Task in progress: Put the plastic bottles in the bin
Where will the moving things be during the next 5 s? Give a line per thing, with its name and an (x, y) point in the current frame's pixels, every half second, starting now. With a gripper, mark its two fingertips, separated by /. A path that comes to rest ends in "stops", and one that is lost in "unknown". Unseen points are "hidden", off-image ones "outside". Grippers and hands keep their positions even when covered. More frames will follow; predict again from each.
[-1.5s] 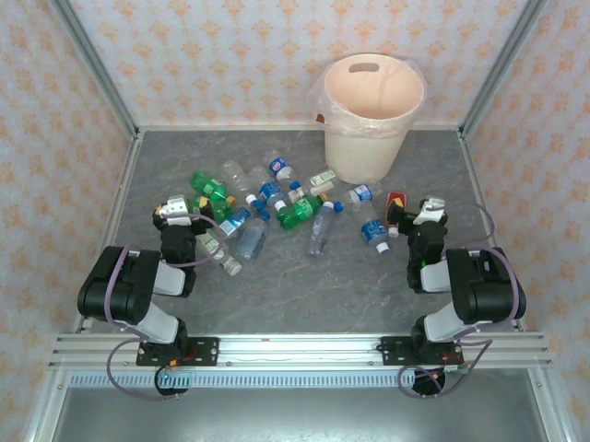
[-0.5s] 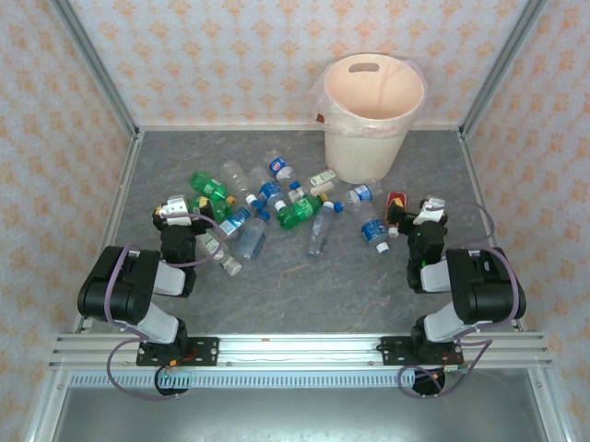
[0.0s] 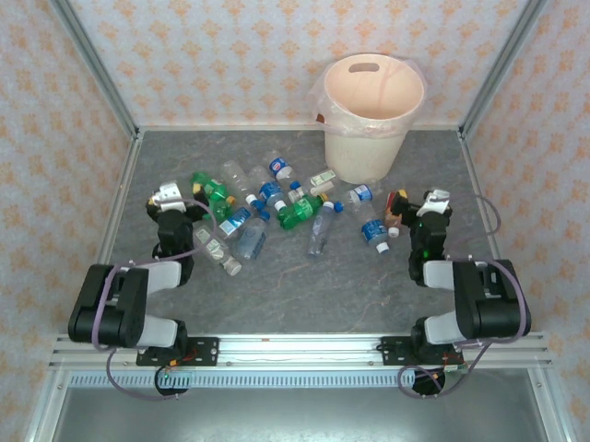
red-labelled orange drink bottle: (395, 213) (395, 213) (395, 213) (394, 213) (393, 213) (391, 212) (394, 206) (400, 185) (401, 142) (402, 99) (403, 73)
robot's left gripper: (160, 195)/(193, 186) (157, 167)/(188, 150) (192, 182)/(222, 169) (227, 173)/(259, 164) (239, 171)/(271, 166) (244, 168)/(276, 163) (244, 166)/(276, 161) (245, 157)/(278, 151) (245, 147)/(278, 141) (237, 142)/(270, 136) (235, 144)/(268, 138)
robot's right gripper: (404, 192)/(436, 201) (428, 159)/(452, 181) (405, 177)/(428, 196) (392, 194)/(412, 208) (385, 200)/(406, 212) (384, 207)/(404, 218) (389, 206)/(405, 214) (409, 162)/(425, 173) (431, 72)/(448, 86) (400, 61)/(415, 73) (393, 66)/(414, 81)

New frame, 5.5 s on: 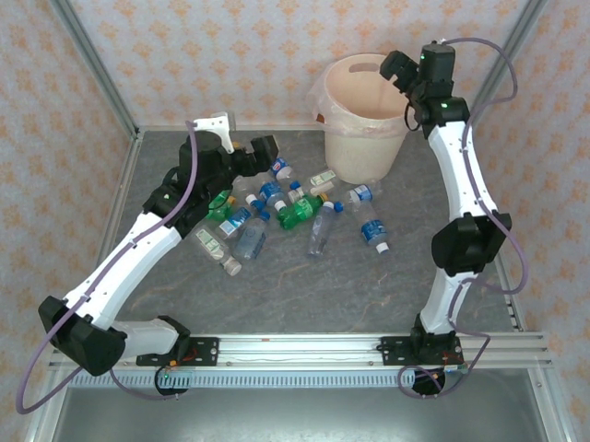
blue-labelled water bottle with white cap: (371, 227) (371, 227) (371, 227) (370, 228) (365, 228) (365, 225) (377, 197) (392, 125) (379, 67) (381, 77) (369, 107)
robot's left gripper: (237, 144)/(270, 139) (271, 154)/(302, 156) (285, 154)/(315, 159) (289, 154)/(319, 159) (286, 156)/(317, 161) (280, 152)/(312, 156) (270, 138)/(305, 140) (265, 145)/(300, 147) (244, 158)/(277, 160) (224, 179)/(257, 182) (224, 185)/(257, 185)
robot's right gripper: (392, 63)/(420, 83) (401, 100)/(430, 119) (385, 177)/(413, 191) (367, 212)/(392, 221) (357, 226)/(380, 231) (357, 229)/(374, 232) (366, 208)/(384, 213) (382, 125)/(401, 133) (366, 61)/(383, 74) (377, 68)/(392, 85) (371, 65)/(395, 91)

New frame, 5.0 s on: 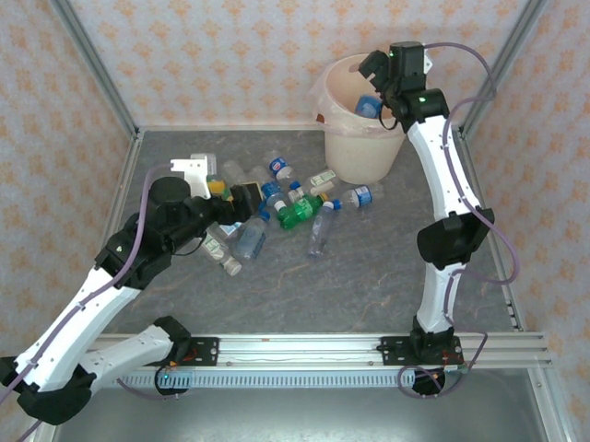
clear unlabelled bottle with white cap: (321, 229) (321, 229) (321, 229) (321, 229) (322, 229) (325, 228) (324, 223) (327, 193) (343, 158) (370, 96) (394, 53)
robot's left gripper: (223, 184)/(256, 185) (249, 195)/(280, 193) (275, 197)/(304, 196) (274, 194)/(303, 195) (260, 197)/(289, 199) (255, 197)/(284, 201) (256, 195)/(286, 199) (265, 178)/(296, 180) (271, 155)/(302, 157) (264, 149)/(295, 150) (261, 144)/(291, 144)
robot's right gripper: (371, 66)/(395, 91) (373, 82)/(401, 105) (356, 169)/(383, 189) (325, 215)/(350, 233) (311, 229)/(331, 243) (312, 234)/(329, 244) (313, 231)/(327, 240) (314, 215)/(329, 222) (327, 171)/(344, 179) (355, 102)/(371, 114) (379, 57)/(393, 71)

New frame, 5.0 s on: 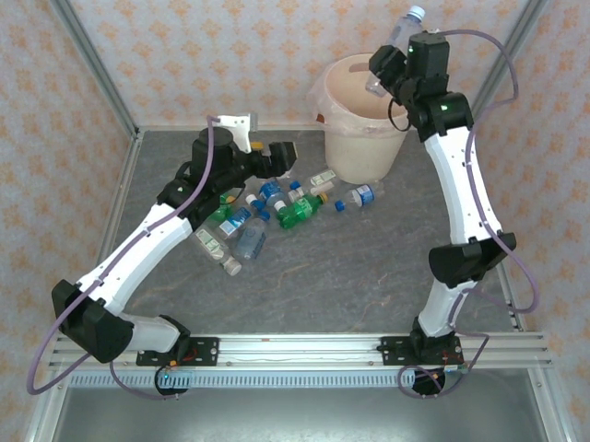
robot's left gripper: (261, 145)/(292, 145) (247, 139)/(278, 139) (242, 144)/(274, 143) (241, 145)/(272, 143) (255, 152)/(284, 150) (264, 156)/(292, 156) (265, 160)/(293, 160) (259, 162)/(287, 162) (254, 166)/(283, 166) stops
robot's right gripper: (378, 59)/(392, 72) (384, 64)/(396, 78) (380, 65)/(395, 82) (377, 61)/(399, 86) (388, 75)/(413, 101) (394, 140)/(417, 165) (371, 183)/(391, 208) (355, 195)/(370, 217) (352, 183)/(365, 203) (355, 189)/(367, 208) (355, 189)/(370, 210)

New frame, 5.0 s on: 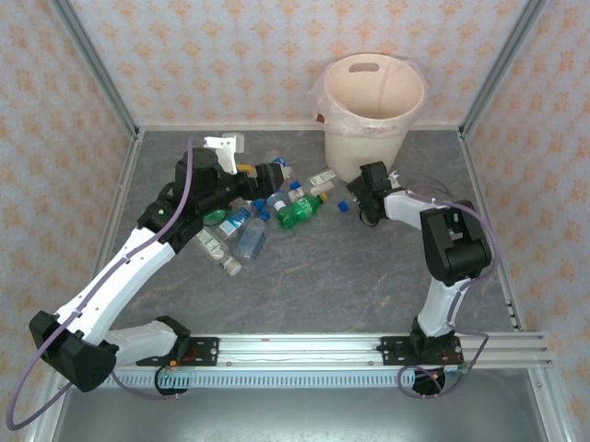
small blue-labelled bottle with blue cap: (365, 193) (369, 196) (373, 199) (378, 199) (389, 191) (407, 157) (413, 103) (396, 83) hidden hidden hidden
robot's left gripper: (251, 168)/(280, 167) (249, 168)/(278, 168) (249, 169)/(278, 168) (249, 169)/(278, 169) (254, 169)/(283, 168) (244, 159)/(274, 154) (235, 158)/(265, 150) (231, 157)/(261, 149) (231, 158)/(262, 153) (232, 162)/(263, 156) (219, 197)/(251, 188)
robot's right gripper: (355, 189)/(370, 209) (360, 198)/(372, 215) (361, 202)/(378, 220) (365, 206)/(379, 219) (381, 190)/(395, 203) (398, 151)/(413, 164) (400, 98)/(418, 111) (383, 74)/(401, 84) (380, 83)/(403, 98) (372, 74)/(404, 93) (338, 86)/(373, 102)

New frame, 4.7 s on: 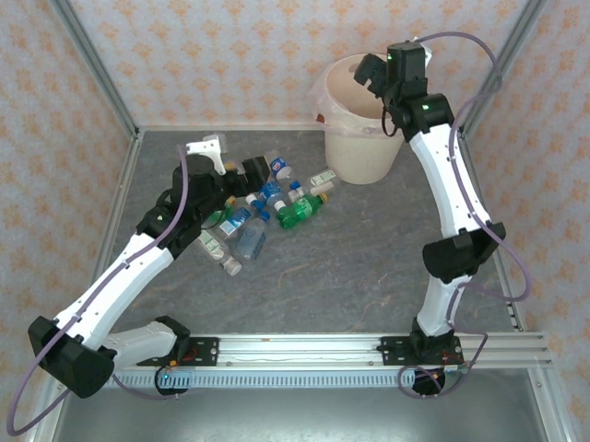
square clear bottle with white-green label: (217, 250) (217, 250) (217, 250) (216, 250) (215, 250) (211, 248) (207, 246) (204, 230) (206, 192) (259, 158) (281, 157)
robot's left gripper: (231, 166)/(262, 160) (212, 208)/(243, 196) (205, 254)/(230, 237) (211, 273)/(231, 257) (210, 274)/(230, 259) (207, 270)/(229, 257) (213, 266)/(227, 257) (208, 261)/(218, 255) (210, 224)/(220, 219) (249, 184)/(260, 183) (277, 178)/(287, 179)
robot's right gripper: (368, 68)/(400, 88) (328, 98)/(363, 111) (312, 116)/(345, 126) (311, 117)/(345, 126) (314, 117)/(348, 127) (316, 117)/(350, 127) (319, 115)/(353, 127) (315, 119)/(348, 131) (306, 118)/(338, 130) (283, 127)/(310, 136) (273, 133)/(297, 139)

